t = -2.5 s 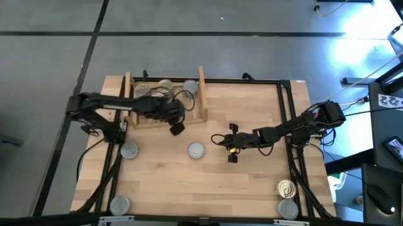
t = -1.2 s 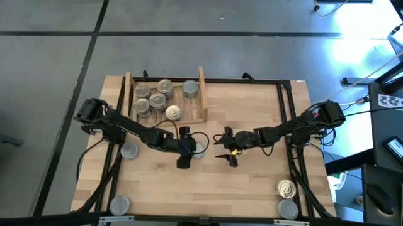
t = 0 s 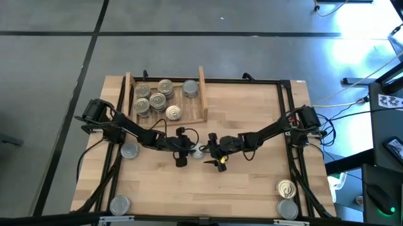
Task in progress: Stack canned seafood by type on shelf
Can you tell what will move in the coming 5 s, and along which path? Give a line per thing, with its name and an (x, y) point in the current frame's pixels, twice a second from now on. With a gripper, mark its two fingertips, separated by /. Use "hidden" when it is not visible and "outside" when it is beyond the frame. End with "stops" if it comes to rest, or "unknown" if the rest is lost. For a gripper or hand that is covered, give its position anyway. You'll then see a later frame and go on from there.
grey-topped tin can: (197, 151) (196, 146) (196, 145) (196, 144) (210, 141) (207, 139) (202, 136) (199, 124) (196, 110) (193, 110) (192, 110)
robot's left gripper: (194, 145)/(194, 151) (190, 141)/(191, 146) (191, 141)/(192, 145) (192, 139)/(193, 144) (200, 134)/(200, 145) (206, 132)/(207, 144) (205, 134)/(205, 140) (185, 114)/(187, 119) (192, 105)/(193, 110) (192, 103)/(193, 112) (187, 97)/(190, 108)
robot's right gripper: (204, 163)/(201, 152) (205, 157)/(200, 148) (201, 149)/(197, 141) (198, 145)/(196, 141) (213, 144)/(211, 139) (209, 141)/(209, 136) (207, 142)/(207, 133) (215, 151)/(214, 135) (212, 146)/(214, 131) stops

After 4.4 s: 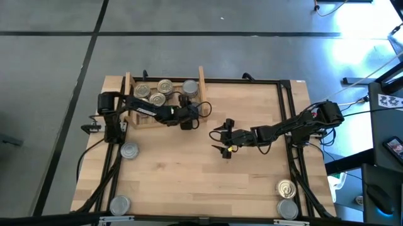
gold pull-tab can: (165, 87) (165, 87) hidden hidden hidden hidden (157, 89) (157, 89) (157, 89) hidden hidden
robot's left gripper: (192, 104)/(193, 111) (189, 102)/(190, 113) (176, 82)/(180, 91) (178, 83)/(179, 93) (168, 85)/(170, 95) (172, 83)/(175, 93) (175, 111)/(176, 121) (172, 106)/(172, 116) (172, 93)/(174, 103) (169, 81)/(173, 90) (180, 98)/(184, 109)

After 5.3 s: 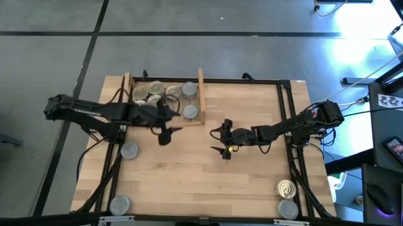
grey-topped tin can: (130, 151) (130, 151) (130, 151) (130, 151) hidden hidden (199, 160) (200, 160) (200, 155) (200, 152) (201, 152)
robot's left gripper: (181, 115)/(183, 127) (135, 133)/(141, 142) (127, 142)/(128, 147) (132, 148)/(132, 151) (163, 152)/(164, 155) (201, 155)/(201, 157) (199, 156)/(198, 164) (196, 154)/(195, 161) (196, 153)/(195, 159) (194, 147)/(194, 154) (195, 147)/(195, 153)
robot's right gripper: (211, 147)/(212, 131) (210, 150)/(211, 134) (209, 149)/(210, 134) (209, 149)/(210, 134) (209, 149)/(210, 134) (209, 149)/(210, 134) (209, 152)/(209, 137) (207, 168)/(203, 152) (204, 171)/(199, 157) (206, 159)/(201, 148) (201, 154)/(199, 150)

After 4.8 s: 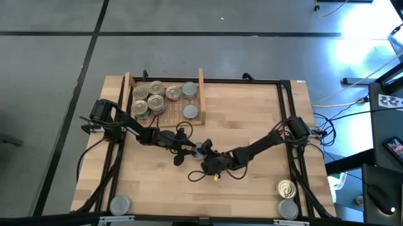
grey-topped tin can: (200, 151) (203, 152) (190, 130) (183, 116) (187, 113) (191, 110) stops
robot's left gripper: (194, 148)/(195, 154) (184, 148)/(184, 154) (176, 159)/(177, 166) (175, 160)/(176, 167) (175, 160)/(176, 166) (175, 160)/(176, 166) (175, 160)/(176, 166) (175, 160)/(176, 166) (177, 159)/(177, 166) (181, 154)/(182, 160) (182, 151)/(183, 158)
robot's right gripper: (201, 156)/(197, 148) (204, 154)/(202, 150) (187, 132)/(187, 127) (181, 116)/(182, 111) (186, 111)/(186, 107) (188, 114)/(188, 106) (187, 115)/(188, 107) (199, 149)/(198, 141) (233, 164)/(233, 160) (282, 192)/(284, 188) (273, 187)/(275, 183)

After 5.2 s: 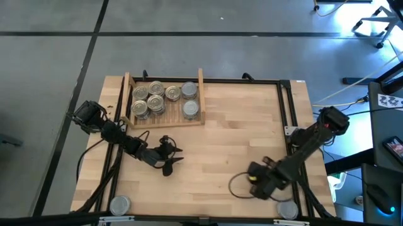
gold pull-tab can: hidden hidden (205, 159) (206, 159) (210, 158) (212, 157) (213, 156) (224, 163) (225, 158) (219, 155) (212, 152)
robot's left gripper: (183, 151)/(184, 158) (184, 152)/(185, 158) (190, 153)/(191, 160) (206, 159)/(206, 160) (208, 158)/(208, 158) (210, 154)/(210, 154) (210, 154)/(210, 154) (209, 158)/(209, 158) (212, 155)/(210, 159) (214, 147)/(211, 160) (215, 148)/(211, 160)
robot's right gripper: (255, 179)/(256, 176) (220, 168)/(221, 164) (206, 163)/(206, 159) (213, 173)/(213, 168) (211, 172)/(210, 158) (215, 165)/(212, 153) (213, 158)/(211, 152) (222, 170)/(222, 163) (226, 165)/(227, 157) (220, 160)/(222, 152) (210, 158)/(212, 150)

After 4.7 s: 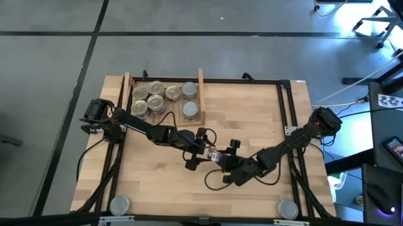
gold pull-tab can: (216, 156) (209, 150) (197, 131) (186, 108) hidden hidden hidden hidden (173, 89) stops
robot's left gripper: (215, 147)/(211, 160) (214, 151)/(211, 158) (197, 128)/(196, 135) (176, 91)/(178, 97) (173, 84)/(175, 90) (174, 86)/(176, 94) (172, 87)/(174, 96) (171, 88)/(173, 97) (176, 95)/(177, 105) (162, 142)/(163, 153) (133, 188)/(134, 193)

